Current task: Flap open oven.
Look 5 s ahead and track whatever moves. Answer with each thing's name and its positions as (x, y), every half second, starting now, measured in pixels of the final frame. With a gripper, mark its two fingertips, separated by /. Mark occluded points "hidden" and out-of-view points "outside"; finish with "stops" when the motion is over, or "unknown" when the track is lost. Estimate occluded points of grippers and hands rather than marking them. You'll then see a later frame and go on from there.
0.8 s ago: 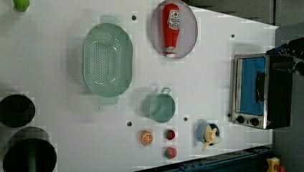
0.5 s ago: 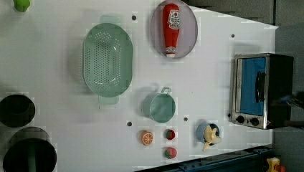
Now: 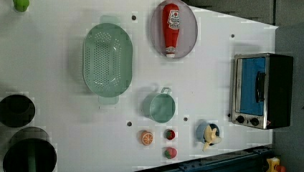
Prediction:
blue oven door with black handle: (252, 86) (252, 86) (252, 86) (252, 86) (252, 86) (252, 86) (252, 86) (250, 86) (246, 86) (235, 86) (227, 85)
black robot gripper: outside outside (273, 102)/(275, 105) (271, 92)/(272, 94) (268, 90)/(269, 91) (263, 89)/(264, 91) (260, 87)/(261, 89) (255, 85)/(256, 87) (244, 85)/(245, 87) (228, 85)/(229, 87) (215, 87)/(216, 89)

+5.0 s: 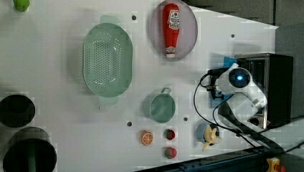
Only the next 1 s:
black robot gripper: (214, 87)/(215, 89) (215, 81)/(216, 83) (217, 75)/(218, 77)

